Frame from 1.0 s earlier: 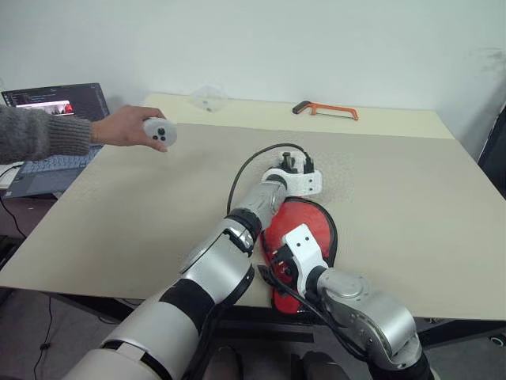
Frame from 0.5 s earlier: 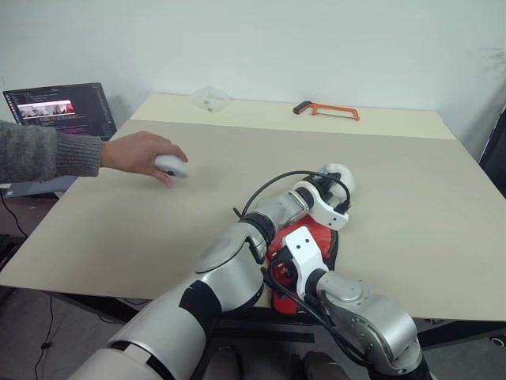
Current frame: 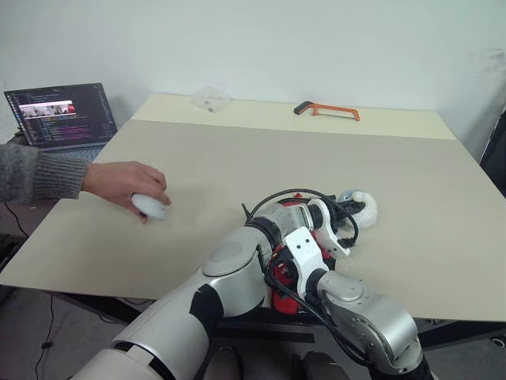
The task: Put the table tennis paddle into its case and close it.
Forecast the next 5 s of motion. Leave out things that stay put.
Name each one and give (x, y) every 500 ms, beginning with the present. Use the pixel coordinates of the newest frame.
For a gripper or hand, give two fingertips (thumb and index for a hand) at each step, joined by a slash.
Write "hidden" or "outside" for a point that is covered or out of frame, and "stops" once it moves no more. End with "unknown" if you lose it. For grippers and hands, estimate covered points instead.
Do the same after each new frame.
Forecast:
blue and white plush keychain: (358, 209) (364, 230) (366, 213) (367, 202) (369, 202) (369, 199) (372, 199) (365, 201) (364, 203) (377, 201) (415, 226)
white handheld controller: (149, 207) (123, 241) (50, 210) hidden hidden hidden hidden hidden hidden hidden hidden
left gripper: (354, 199)/(366, 205) (361, 219)/(372, 228) (345, 196)/(349, 218) (319, 172)/(319, 204) (264, 143)/(277, 173) (282, 194)/(293, 225) (298, 196)/(314, 222) (296, 201)/(315, 224) (296, 203)/(315, 226) (297, 203)/(317, 226) (303, 207)/(323, 230)
right gripper: (262, 268)/(277, 247) (260, 270)/(275, 249) (252, 266)/(270, 245) (250, 256)/(269, 237) (267, 260)/(288, 239) (316, 192)/(340, 175) (372, 178)/(391, 180) (358, 187)/(371, 192) (358, 195)/(368, 196) (373, 191)/(382, 196) (409, 220)/(417, 214)
human hand: (145, 222)/(170, 203) (115, 257)/(153, 238) (57, 206)/(86, 196) outside outside outside outside outside outside outside outside

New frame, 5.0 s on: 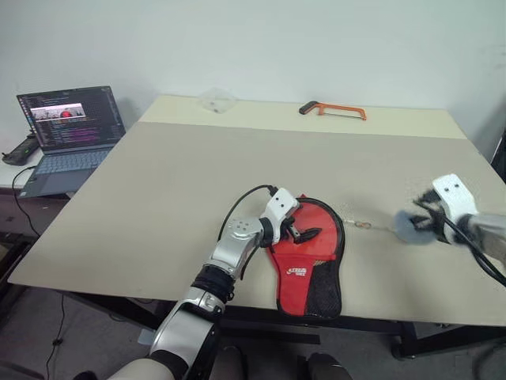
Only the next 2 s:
blue and white plush keychain: (415, 226) (386, 320) (370, 326) (378, 272) (378, 269)
left gripper: (303, 207)/(323, 230) (303, 208)/(323, 231) (302, 208)/(320, 232) (263, 201)/(275, 227) (210, 182)/(216, 211)
right gripper: (409, 220)/(417, 214) (386, 326)/(389, 306) (368, 325)/(375, 304) (377, 271)/(383, 248) (391, 267)/(394, 232)

